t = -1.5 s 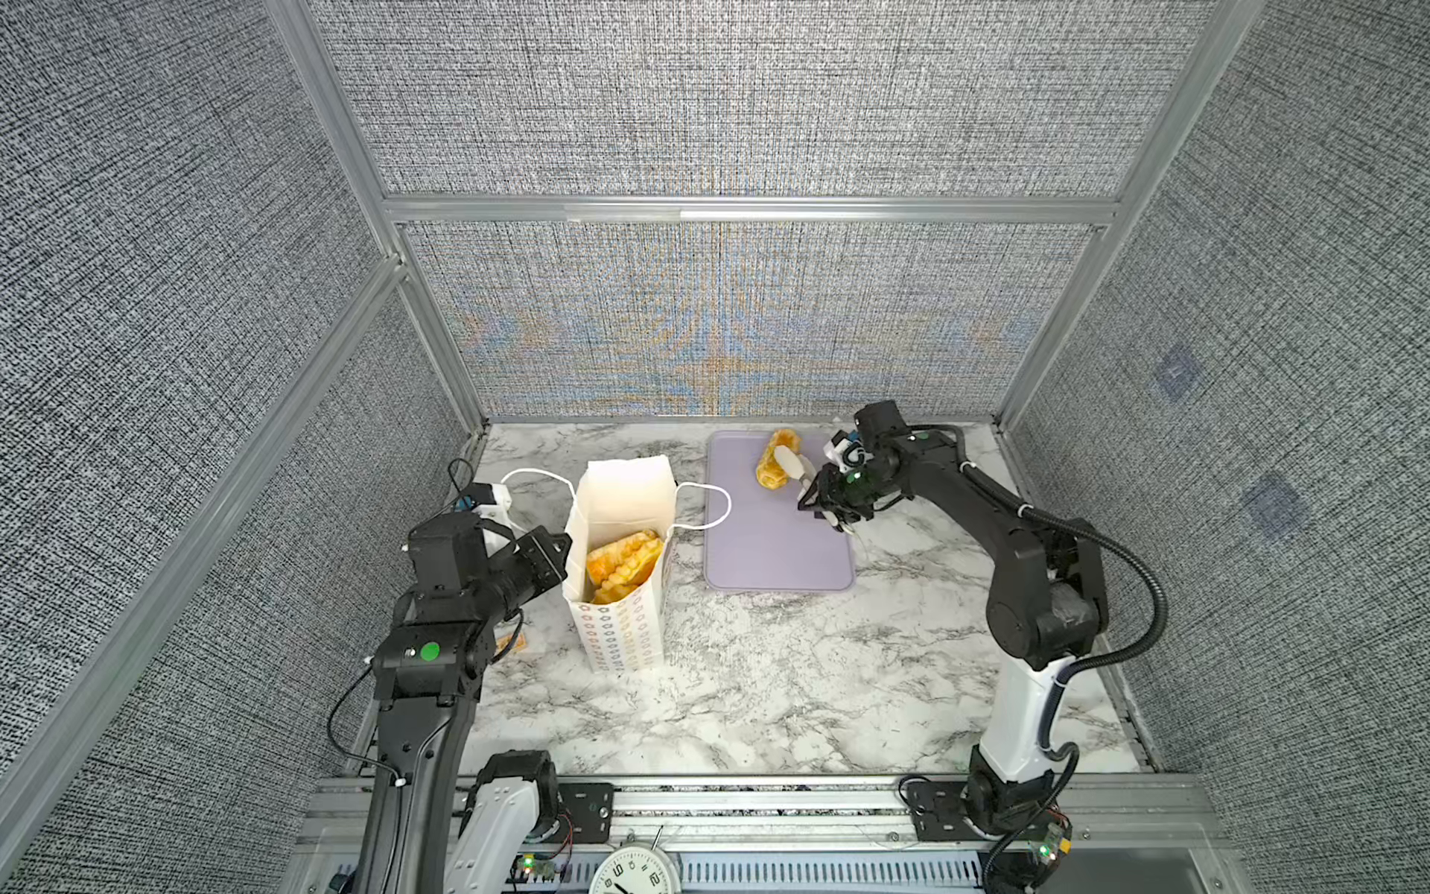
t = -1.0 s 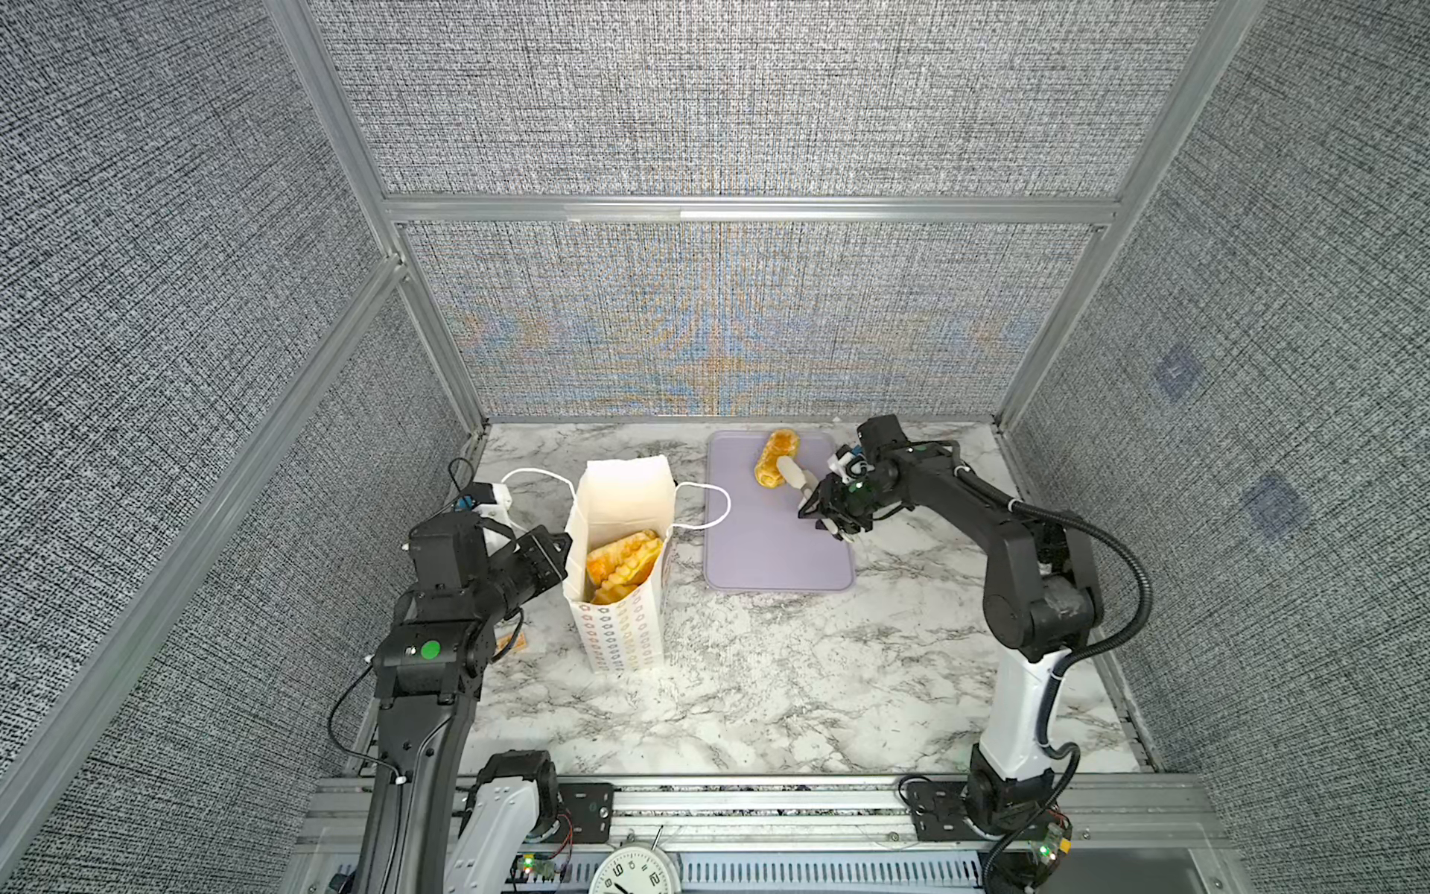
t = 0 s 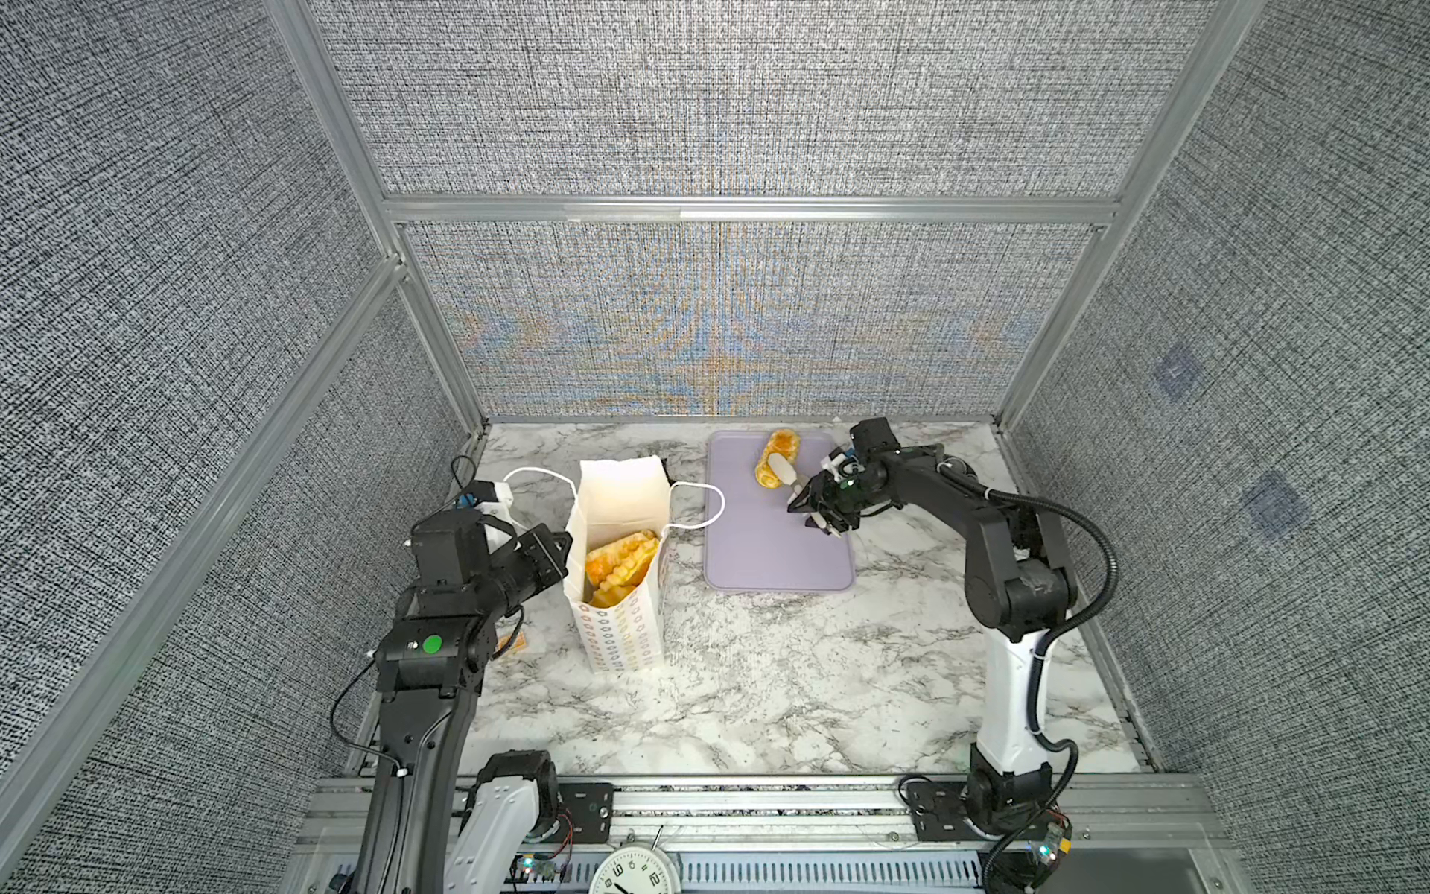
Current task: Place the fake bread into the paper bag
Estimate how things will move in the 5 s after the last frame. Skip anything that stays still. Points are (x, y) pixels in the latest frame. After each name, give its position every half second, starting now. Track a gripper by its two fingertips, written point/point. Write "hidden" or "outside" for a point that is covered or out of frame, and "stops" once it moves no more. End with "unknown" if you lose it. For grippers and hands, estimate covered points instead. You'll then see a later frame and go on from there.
ridged yellow fake bread: (777, 460) (777, 460) (777, 460) (782, 452) (786, 439) (790, 422) (793, 395) (784, 371) (753, 368) (717, 380) (679, 413)
white-tipped metal tongs: (804, 489) (804, 489) (804, 489) (811, 485) (819, 481) (825, 472) (830, 457) (827, 443) (802, 446) (775, 460) (745, 496)
robot's right gripper: (789, 510)/(804, 522) (781, 504)/(795, 517) (785, 507)/(794, 515) (792, 507)/(800, 514) (801, 501)/(810, 507) (809, 496)/(820, 500) (816, 480)/(828, 482) (813, 466)/(825, 468) (791, 467)/(804, 468) (763, 489)/(776, 488) (733, 523)/(745, 519)

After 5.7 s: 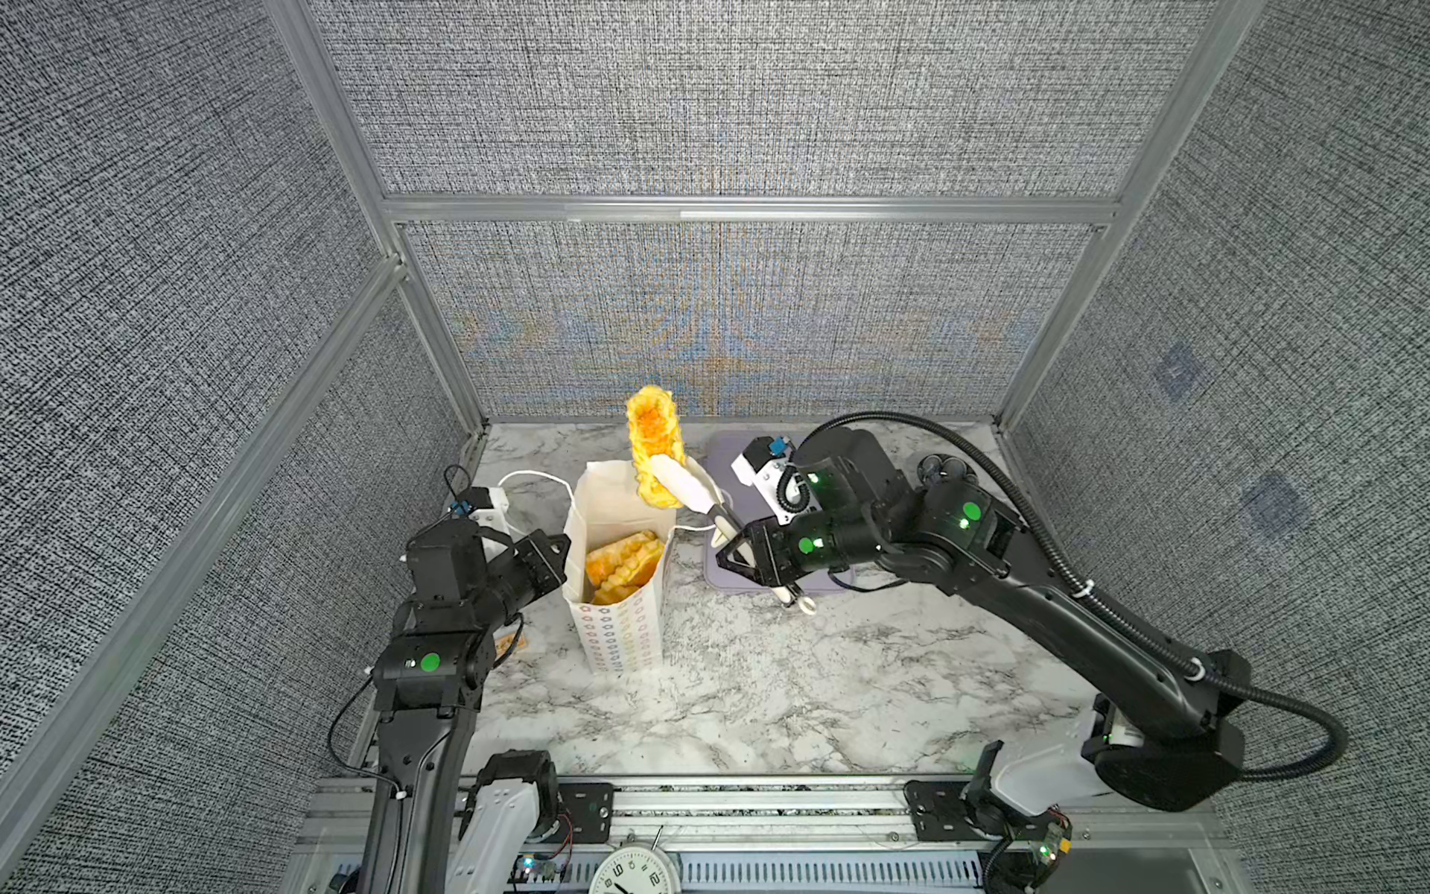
ridged yellow fake bread: (655, 447) (650, 463) (631, 485) (616, 512) (607, 547) (601, 564) (585, 568) stops
white-tipped metal tongs: (726, 530) (722, 545) (699, 561) (682, 572) (679, 572) (677, 571) (676, 565) (690, 556) (739, 536) (825, 507) (881, 509)
robot's left gripper: (565, 540)/(566, 539) (564, 540)/(565, 539) (563, 540)/(565, 539) (564, 541)/(565, 540) (564, 540)/(566, 540) (564, 540)/(565, 539) (542, 549)/(579, 527) (522, 555)/(574, 526) (486, 567)/(548, 538) (435, 529)/(512, 499) (424, 485)/(498, 453)
robot's right gripper: (719, 559)/(732, 554) (714, 576)/(728, 571) (691, 598)/(705, 592) (684, 610)/(700, 602) (675, 615)/(698, 605) (674, 612)/(698, 601) (672, 606)/(695, 595) (684, 597)/(707, 586) (718, 574)/(741, 564) (805, 536)/(830, 530) (862, 533)/(889, 530)

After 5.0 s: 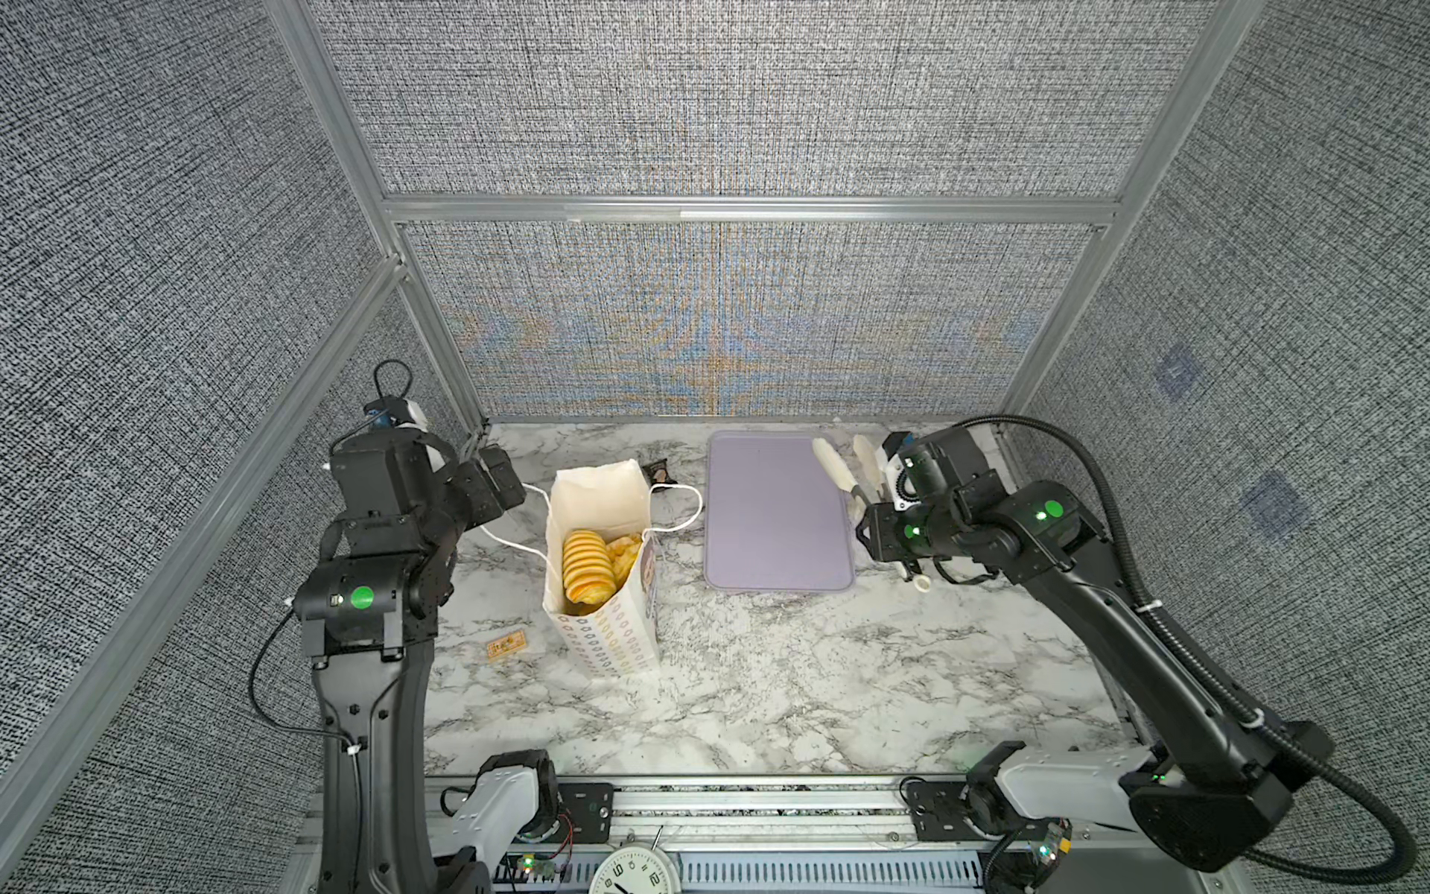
white-tipped metal tongs: (878, 507) (912, 530) (910, 554) (905, 574) (903, 588) stops
robot's left gripper: (427, 487)/(502, 456) (398, 505)/(448, 458) (427, 572)/(461, 521) (438, 588)/(468, 536) (431, 585)/(462, 533) (423, 581)/(455, 528) (457, 552)/(509, 521) (481, 568)/(531, 544) (486, 554)/(540, 535) (506, 547)/(561, 535) (512, 543)/(567, 535)
robot's right gripper: (860, 532)/(886, 529) (903, 551)/(929, 553) (898, 566)/(922, 568) (895, 589)/(922, 591) (885, 599)/(939, 604) (903, 569)/(963, 577) (927, 536)/(988, 545) (920, 548)/(979, 551) (904, 555)/(960, 557) (897, 538)/(952, 537) (896, 539)/(950, 537)

